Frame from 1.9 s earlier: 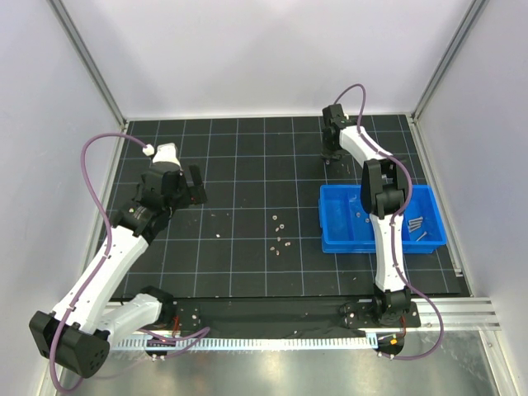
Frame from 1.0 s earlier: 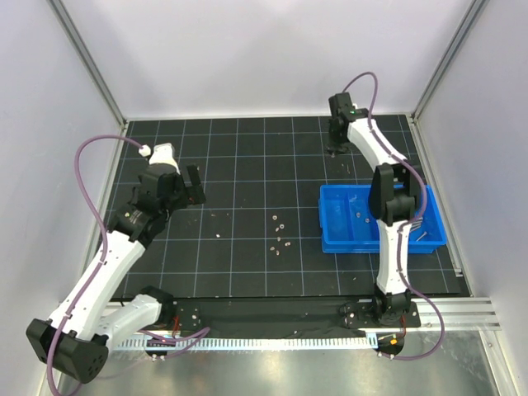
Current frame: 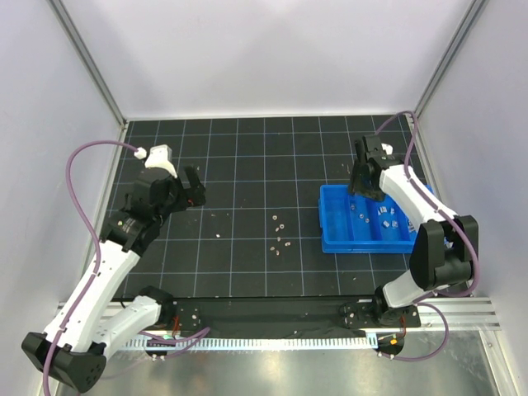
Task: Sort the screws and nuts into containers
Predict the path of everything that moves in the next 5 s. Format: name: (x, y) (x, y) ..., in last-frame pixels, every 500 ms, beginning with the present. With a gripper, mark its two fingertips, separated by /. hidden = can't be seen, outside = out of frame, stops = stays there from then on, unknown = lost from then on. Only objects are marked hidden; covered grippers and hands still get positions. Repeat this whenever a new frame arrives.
small metal nut: (275, 217) hidden hidden (274, 218) (273, 218) hidden hidden (363, 216) hidden hidden hidden
robot's right gripper: (354, 195)/(372, 199) (278, 200)/(295, 197) (268, 219)/(280, 216) (268, 218)/(278, 216) (271, 216)/(275, 216) (279, 200)/(283, 200) (360, 194)/(364, 196) (350, 197)/(370, 203) (272, 215)/(290, 212) (275, 222)/(287, 221) (278, 224)/(287, 223)

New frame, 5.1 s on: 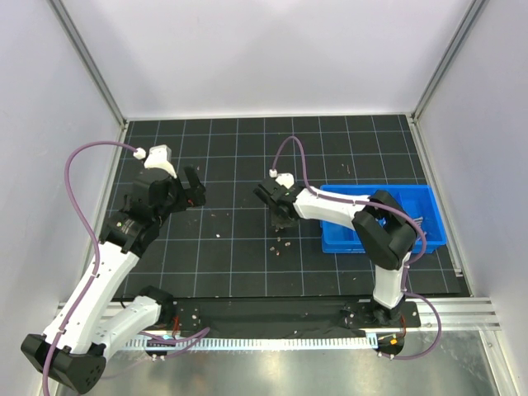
small metal nut: (282, 226) hidden (280, 227) (280, 227) (280, 228) (280, 228) (280, 228) hidden hidden (358, 221) hidden
robot's right gripper: (279, 225)/(288, 224) (279, 226)/(287, 225) (278, 223)/(283, 223) (276, 222)/(282, 222) (276, 223)/(283, 223) (278, 226)/(285, 226) (280, 226)/(284, 226) (303, 208)/(306, 208) (366, 208)/(370, 210) (335, 198)/(356, 202) (280, 237)/(294, 233)

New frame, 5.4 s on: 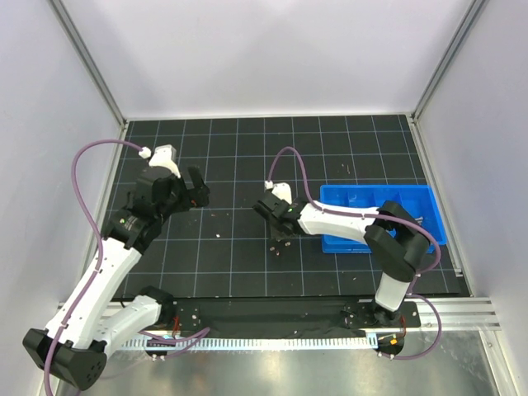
robot's right gripper: (274, 235)/(286, 233) (275, 237)/(279, 237) (281, 231)/(282, 231) (343, 192)/(345, 193) (333, 200)/(349, 203) (275, 218)/(290, 215) (283, 239)/(294, 239) (284, 239)/(295, 242) (287, 238)/(296, 242) (286, 240)/(294, 244) (288, 242)/(293, 245)

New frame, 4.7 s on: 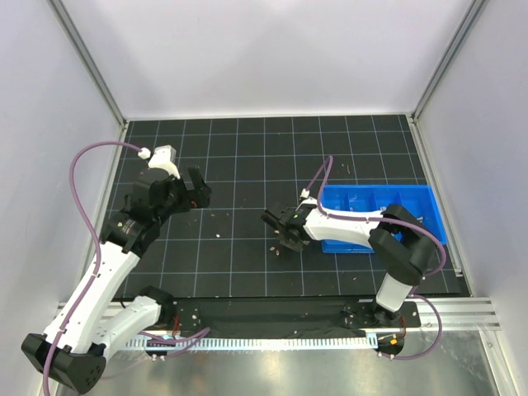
small metal nut: (276, 232) (276, 232) (276, 232) (276, 232) (276, 232) (276, 232) (276, 232) (277, 231) (279, 229) hidden (346, 238)
robot's right gripper: (286, 242)/(293, 245) (290, 242)/(291, 242) (292, 209)/(292, 209) (344, 204)/(345, 204) (290, 197)/(307, 197) (268, 227)/(278, 224) (271, 234)/(281, 230) (275, 231)/(275, 231) (305, 201)/(305, 201) (339, 200)/(345, 201) (283, 212)/(303, 209)

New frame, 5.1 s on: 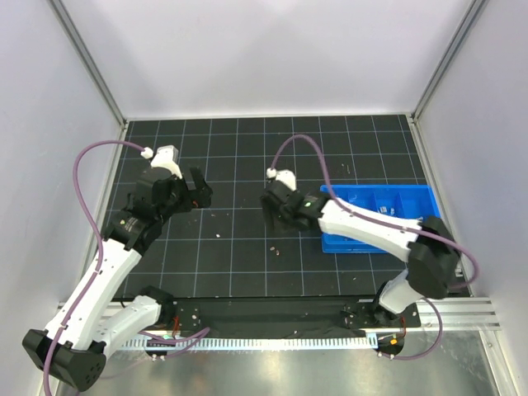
robot's right gripper: (271, 227)/(289, 223) (276, 248)/(287, 246) (275, 254)/(281, 253) (276, 251)/(276, 251) (297, 220)/(297, 220) (335, 209)/(348, 211) (281, 214)/(303, 213) (271, 237)/(284, 237) (269, 240)/(279, 241) (271, 245)/(279, 246) (275, 246)/(275, 246)

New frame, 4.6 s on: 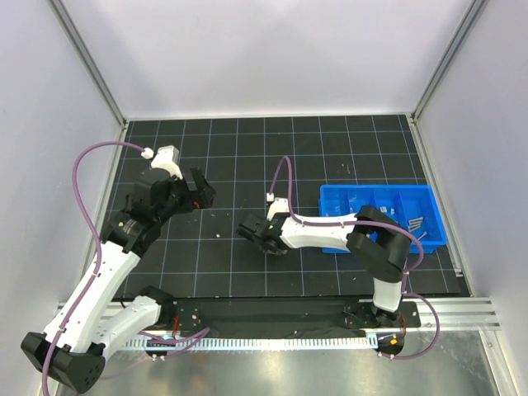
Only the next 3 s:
robot's left gripper: (185, 194)/(214, 190) (185, 194)/(214, 190) (186, 194)/(214, 190) (182, 194)/(211, 189) (178, 194)/(208, 188) (158, 192)/(188, 183) (152, 216)/(181, 206)
robot's right gripper: (271, 245)/(277, 246) (280, 242)/(280, 242) (343, 190)/(343, 190) (328, 199)/(354, 204) (311, 164)/(341, 167) (318, 156)/(349, 155) (322, 197)/(350, 195)

